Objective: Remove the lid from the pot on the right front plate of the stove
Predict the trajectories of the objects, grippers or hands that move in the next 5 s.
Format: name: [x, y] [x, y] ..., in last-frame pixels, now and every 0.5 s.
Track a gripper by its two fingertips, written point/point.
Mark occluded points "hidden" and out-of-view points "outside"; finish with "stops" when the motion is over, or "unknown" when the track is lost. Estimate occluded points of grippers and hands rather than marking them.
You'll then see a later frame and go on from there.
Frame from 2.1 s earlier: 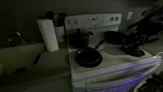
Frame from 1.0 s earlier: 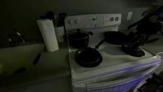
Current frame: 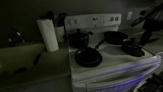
gripper: [140, 45]/[138, 50] [142, 42]/[142, 47] [142, 37]/[147, 43] [140, 35]/[145, 41] [136, 34]/[141, 40] [138, 31]/[145, 36] [137, 33]/[144, 38] [133, 35]/[139, 41] [130, 37]/[135, 43] [129, 37]/[135, 43] [128, 37]/[134, 43]

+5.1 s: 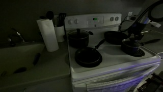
small glass lid with black knob: [131, 43] [132, 42] [133, 41] [131, 39] [126, 35] [122, 35] [120, 40] [117, 45] [115, 50] [114, 52] [114, 52]
gripper: [128, 38]/[133, 43] [130, 39]/[132, 42] [130, 38]/[133, 41] [129, 35]/[132, 38] [124, 31]/[127, 33] [120, 32]/[123, 34] [116, 34]/[119, 36] [115, 41]/[117, 44] [114, 46]/[115, 49] [113, 48]/[114, 51] [113, 48]/[114, 52]

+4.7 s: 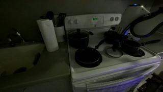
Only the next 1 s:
gripper: [113, 49]/[114, 51] [113, 47]/[115, 52] [114, 41]/[118, 48]

